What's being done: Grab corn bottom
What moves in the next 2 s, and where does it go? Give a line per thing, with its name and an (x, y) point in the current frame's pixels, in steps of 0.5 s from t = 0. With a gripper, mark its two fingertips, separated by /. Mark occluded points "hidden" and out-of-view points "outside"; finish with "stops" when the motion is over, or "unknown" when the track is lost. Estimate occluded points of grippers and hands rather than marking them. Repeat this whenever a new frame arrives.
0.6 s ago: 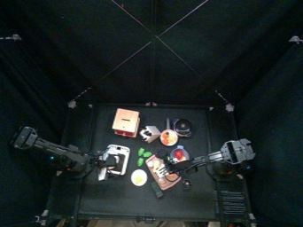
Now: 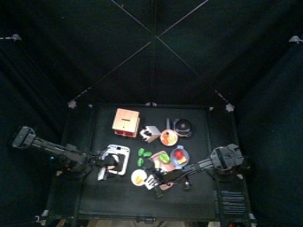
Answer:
robot's right gripper: (145, 184)/(152, 177) (138, 186)/(145, 178) (136, 184)/(143, 176) stops

